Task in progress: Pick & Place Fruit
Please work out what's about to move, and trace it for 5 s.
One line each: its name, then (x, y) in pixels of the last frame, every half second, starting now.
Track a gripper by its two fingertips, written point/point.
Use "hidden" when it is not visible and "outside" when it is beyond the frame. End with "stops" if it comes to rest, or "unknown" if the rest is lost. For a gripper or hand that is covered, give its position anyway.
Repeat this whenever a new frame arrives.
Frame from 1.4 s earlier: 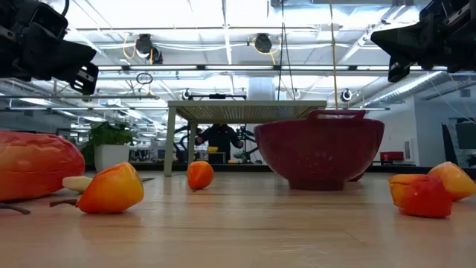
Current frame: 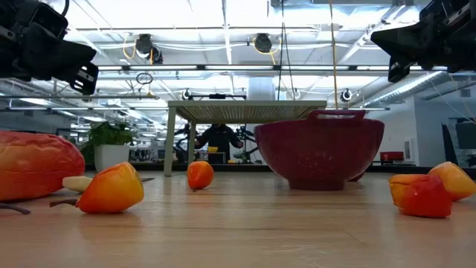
robot's left gripper: (93, 52)/(90, 50) (93, 52)/(90, 50) (94, 52)/(91, 50) (109, 61)/(107, 59) stops
robot's right gripper: (371, 45)/(371, 45) (372, 40)/(372, 40) outside outside (322, 30)/(322, 30) (331, 39)/(331, 39) (348, 53)/(346, 58) (358, 49)/(357, 68) (357, 59)/(358, 75) (357, 65)/(365, 80) (366, 86)/(379, 101)

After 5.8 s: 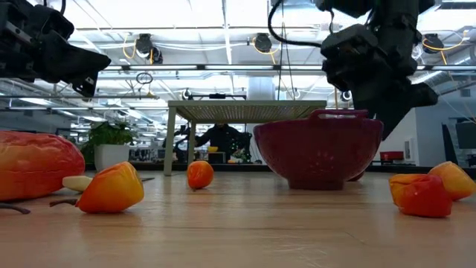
dark red colander: (318, 150) (317, 150) (317, 128) (287, 64) (248, 20) (227, 15) (230, 23) (242, 35) (234, 16) stops
robot's left gripper: (109, 61)/(108, 59) (109, 61)/(108, 59) (109, 61)/(108, 59) (107, 20)/(105, 17) outside (116, 1)/outside outside outside outside outside outside
robot's right gripper: (364, 133)/(380, 142) (362, 144)/(373, 149) (356, 141)/(357, 141) (314, 85)/(314, 85) (274, 46)/(274, 46) (250, 37)/(250, 37) (257, 57)/(257, 57) (264, 57)/(264, 57) (258, 33)/(258, 33) (260, 28)/(261, 29) (260, 28)/(260, 28)

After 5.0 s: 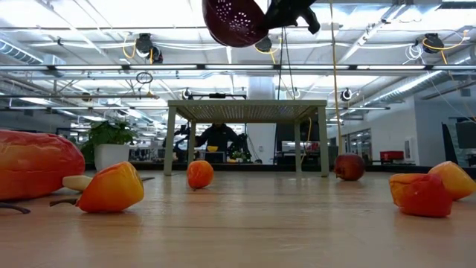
dark red colander: (237, 14) (234, 5) (233, 2) (227, 3) (228, 2) (224, 4) (222, 17) (225, 36) (225, 42) (222, 39) (222, 47)
robot's left gripper: outside outside outside outside outside outside (198, 8)/(198, 8) (206, 39)/(206, 39) (208, 49)/(209, 49) (206, 53)/(206, 53) (201, 52)/(201, 52)
robot's right gripper: (260, 28)/(260, 28) (256, 19)/(257, 19) (255, 16)/(256, 16) (255, 10)/(255, 11) (251, 8)/(255, 11) outside/(255, 5) outside outside outside outside outside

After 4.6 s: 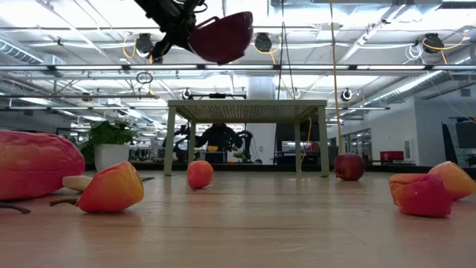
dark red colander: (221, 39) (222, 50) (223, 60) (222, 70) (221, 77) (221, 80) (221, 81) (223, 82) (222, 84) stops
robot's left gripper: (205, 54)/(205, 54) (200, 55)/(200, 55) (209, 69)/(209, 69) (206, 83)/(206, 83) (207, 86)/(207, 86) (208, 88)/(208, 88) (209, 88)/(209, 88) (212, 91)/(212, 91) (210, 93)/(210, 93) (209, 95)/(210, 93) (204, 94)/(207, 92)

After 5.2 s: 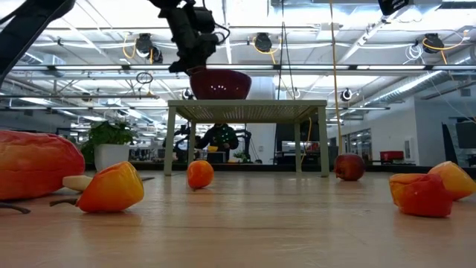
robot's left gripper: (202, 84)/(205, 81) (192, 27)/(195, 22) outside outside outside (127, 17)/(127, 16) (66, 56)/(68, 55) (61, 57)/(76, 49) outside/(61, 64) outside/(10, 113) outside/(45, 129)

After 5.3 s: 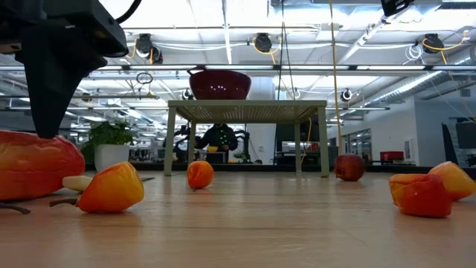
large red-orange pepper: (24, 165) (24, 165) (24, 165) (24, 150) (43, 83) (109, 44) (167, 12) (194, 7) (220, 2) (217, 8) (209, 18)
robot's left gripper: outside/(47, 138) outside/(40, 162) outside/(15, 204) outside (41, 100)/(80, 89) (155, 37)/(173, 15) (178, 28)/(192, 16) (193, 28)/(208, 11) (228, 15)/outside (216, 24)/(228, 10) (218, 42)/(230, 31)

